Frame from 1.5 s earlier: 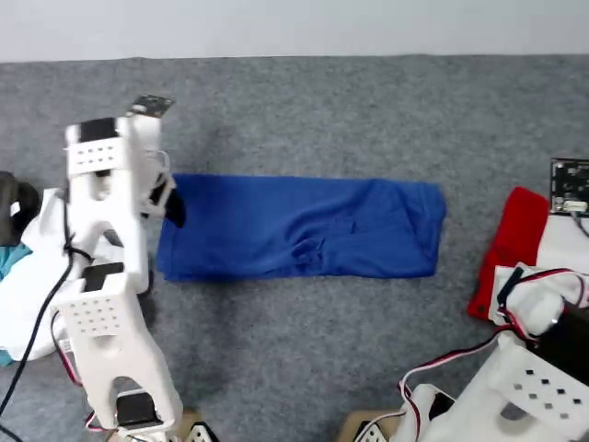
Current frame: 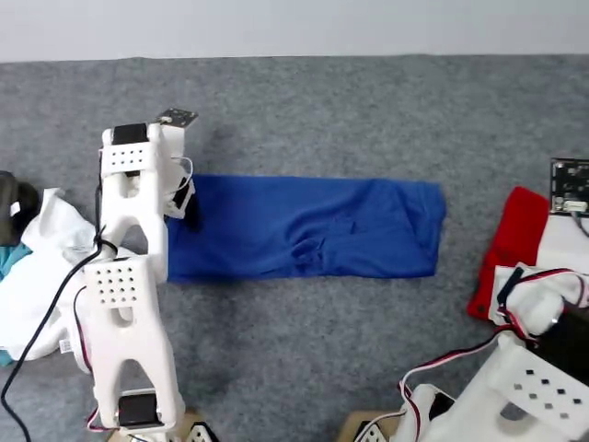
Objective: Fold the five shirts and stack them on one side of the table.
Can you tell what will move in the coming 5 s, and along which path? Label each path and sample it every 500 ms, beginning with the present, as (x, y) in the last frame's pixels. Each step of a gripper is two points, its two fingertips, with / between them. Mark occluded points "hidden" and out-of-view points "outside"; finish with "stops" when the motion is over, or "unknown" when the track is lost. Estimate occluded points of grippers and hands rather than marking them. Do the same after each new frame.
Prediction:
blue shirt: (299, 227) (283, 227) (266, 226) (293, 226) (320, 225) (327, 221) (330, 225) (331, 230) stops
left gripper: (179, 227)/(196, 230) (164, 216)/(176, 218) (148, 205)/(156, 206) (230, 199)/(237, 201) (319, 196)/(325, 200) (359, 193)/(366, 198) (360, 195)/(384, 210) (266, 150)/(295, 159) (154, 178)/(181, 178) (104, 211)/(127, 207) (91, 220)/(114, 215)
right gripper: (539, 285)/(552, 286) (539, 285)/(552, 286) (539, 285)/(552, 286) (540, 285)/(553, 286) (540, 285)/(553, 286) (537, 286)/(550, 288) (531, 294)/(544, 296) (507, 280)/(521, 280) (446, 232)/(459, 232) (380, 215)/(392, 214) (361, 240)/(372, 239)

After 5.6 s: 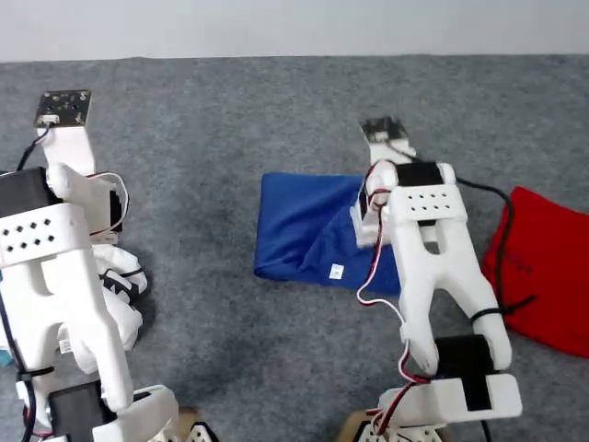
left gripper: (90, 220)/(113, 215) (91, 220)/(114, 215) (92, 219)/(115, 215) (102, 217)/(125, 213) (103, 217)/(126, 213) (90, 221)/(113, 215) (59, 234)/(81, 224) (31, 242)/(53, 230) (31, 254)/(53, 241) (49, 272)/(69, 260) (52, 275)/(72, 263)
right gripper: (387, 235)/(397, 233) (379, 235)/(389, 233) (371, 236)/(381, 233) (354, 245)/(363, 241) (359, 279)/(368, 276) (303, 255)/(312, 250) (308, 231)/(317, 227) (358, 211)/(368, 209) (382, 210)/(394, 208) (394, 195)/(411, 194) (387, 194)/(399, 193)

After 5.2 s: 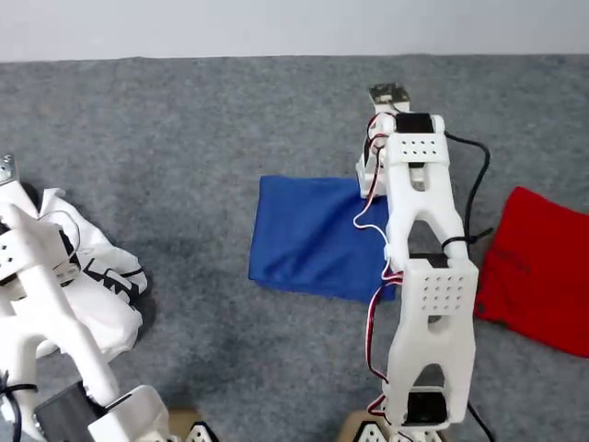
blue shirt: (327, 238) (328, 224) (329, 222) (329, 223) stops
right gripper: (383, 195)/(391, 194) (381, 174)/(390, 173) (378, 174)/(387, 173) (371, 202)/(384, 201) (375, 225)/(387, 223) (382, 245)/(392, 242) (387, 255)/(396, 253) (397, 253)/(406, 252) (409, 256)/(418, 255) (398, 260)/(407, 258) (390, 249)/(417, 247)

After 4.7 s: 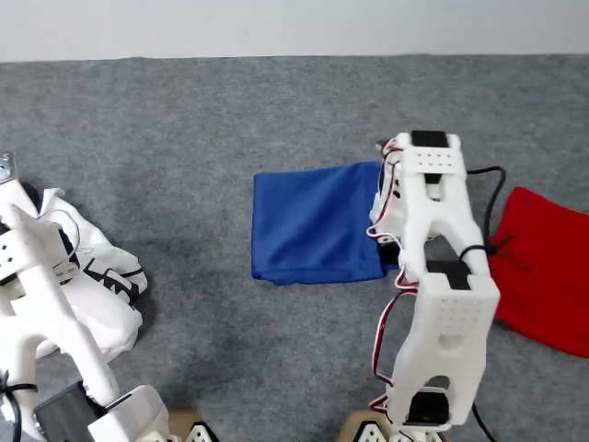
right gripper: (389, 262)/(399, 261) (391, 239)/(428, 238) (369, 247)/(411, 244) (354, 256)/(397, 249) (354, 262)/(386, 252) (371, 252)/(390, 247) (389, 255)/(401, 253) (382, 249)/(398, 246) (365, 260)/(389, 254) (353, 249)/(390, 243) (353, 232)/(401, 228)

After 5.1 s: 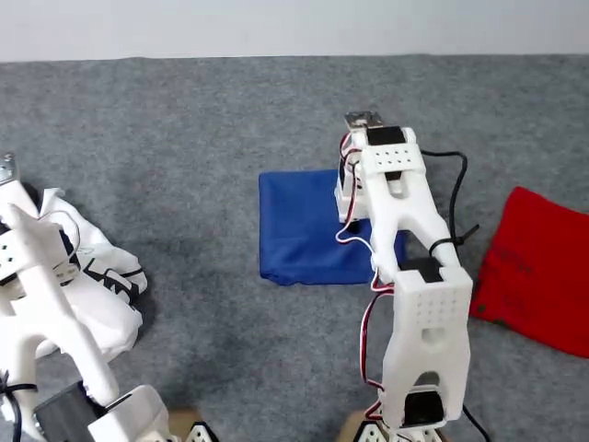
blue shirt: (331, 227) (326, 227) (333, 227) (348, 210) (352, 203) (354, 200) (354, 199) (353, 197) (354, 197) (377, 205) (451, 219)
right gripper: (354, 231)/(404, 227) (349, 239)/(378, 235) (369, 221)/(383, 214) (398, 204)/(408, 194) (392, 202)/(414, 187) (396, 187)/(437, 193) (374, 205)/(422, 220) (357, 219)/(406, 239) (361, 214)/(388, 225) (392, 214)/(404, 216) (469, 223)/(481, 225)

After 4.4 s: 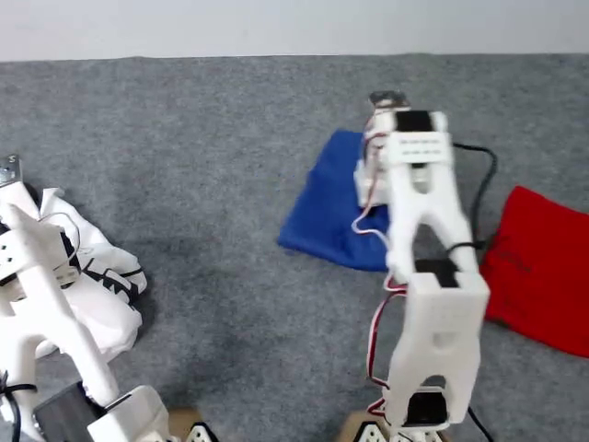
blue shirt: (363, 203) (436, 216) (510, 229) (542, 227) (549, 222) (555, 244) (561, 264) (564, 268) stops
right gripper: (376, 213)/(389, 214) (453, 222)/(465, 223) (530, 230)/(542, 233) (560, 229)/(571, 231) (567, 226)/(579, 228) (574, 251)/(584, 254) (579, 278)/(587, 283) (570, 271)/(583, 278) (547, 254)/(569, 262) (524, 248)/(544, 255) (536, 230)/(554, 236)

